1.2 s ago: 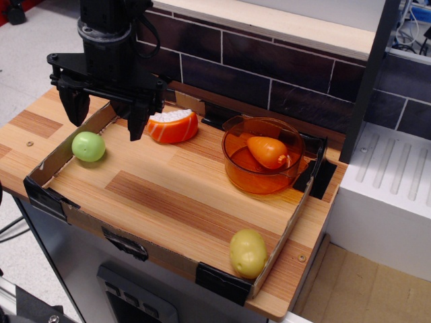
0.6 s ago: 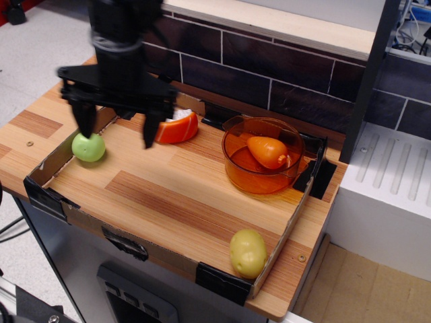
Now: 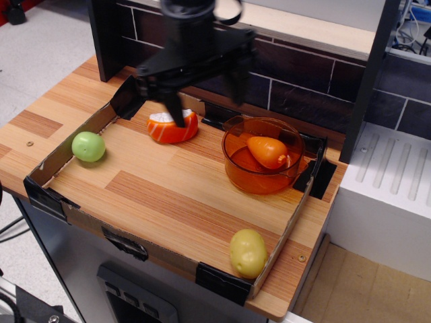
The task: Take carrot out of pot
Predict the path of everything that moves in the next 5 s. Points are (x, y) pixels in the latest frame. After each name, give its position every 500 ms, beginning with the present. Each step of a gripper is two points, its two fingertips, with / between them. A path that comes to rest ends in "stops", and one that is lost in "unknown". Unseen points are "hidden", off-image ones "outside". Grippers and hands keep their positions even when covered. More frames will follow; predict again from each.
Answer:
orange toy carrot: (268, 152) (268, 152) (268, 152) (268, 152) (269, 151) (272, 153) (280, 125) (250, 116) (200, 137) (178, 166) (166, 189)
black robot gripper: (181, 126)/(239, 104) (237, 133)/(279, 100) (252, 152)/(288, 121) (254, 166)/(289, 138) (253, 173)/(288, 148) (260, 173)/(287, 151) (271, 145)/(295, 125) (239, 139)/(268, 117) (187, 161)/(223, 139) (163, 189)/(200, 169) (150, 209)/(187, 194)

